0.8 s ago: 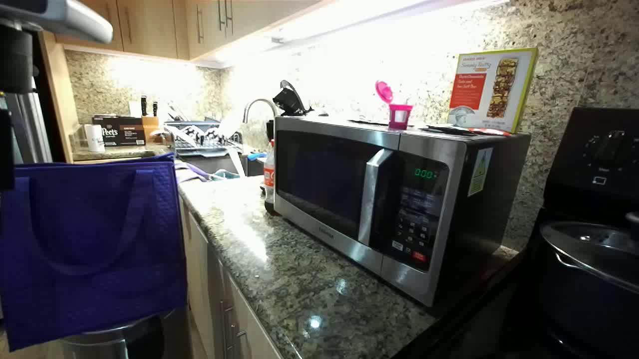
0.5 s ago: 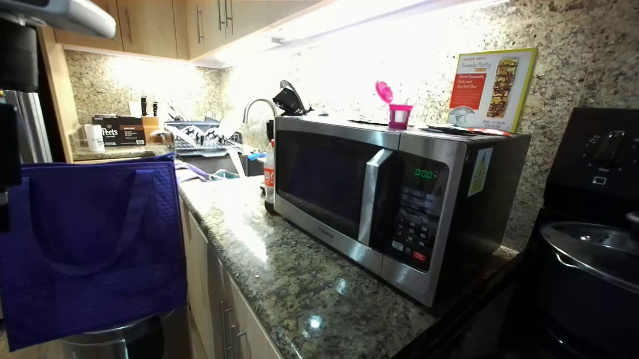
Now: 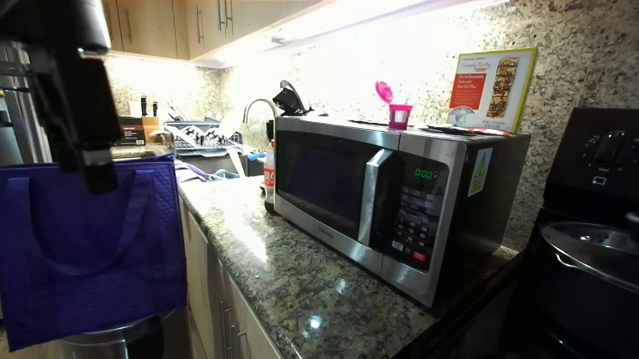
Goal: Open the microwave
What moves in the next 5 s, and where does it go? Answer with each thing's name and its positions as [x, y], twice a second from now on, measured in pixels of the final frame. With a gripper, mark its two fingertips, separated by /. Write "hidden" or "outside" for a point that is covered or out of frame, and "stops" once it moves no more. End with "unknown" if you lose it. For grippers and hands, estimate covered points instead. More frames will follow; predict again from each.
gripper: [101, 192]/[76, 174] [262, 160]/[218, 153] [280, 162]/[234, 155] [331, 148]/[286, 143] [367, 162]/[323, 156] [403, 171]/[354, 163] [396, 180]/[347, 171] [391, 184]/[360, 179] [386, 183]/[370, 179] [386, 182]/[372, 177] [376, 181]/[363, 176]

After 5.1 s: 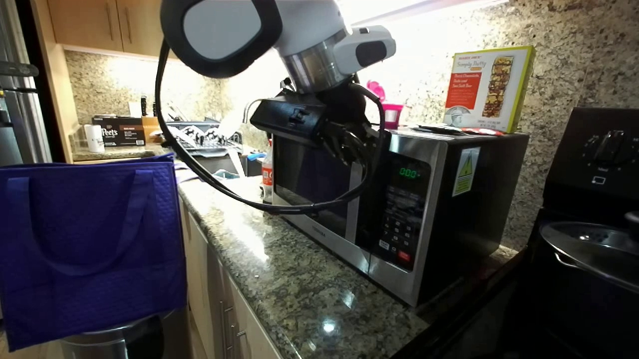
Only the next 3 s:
microwave door: [323, 191] [322, 191] [314, 196] [306, 199] [298, 201] stops
gripper: [373, 180]/[360, 176] [371, 181]/[358, 176] [338, 187]/[327, 182] [288, 203]/[264, 190] [209, 181]/[168, 166] [216, 145]/[167, 143] [221, 133]/[176, 137]

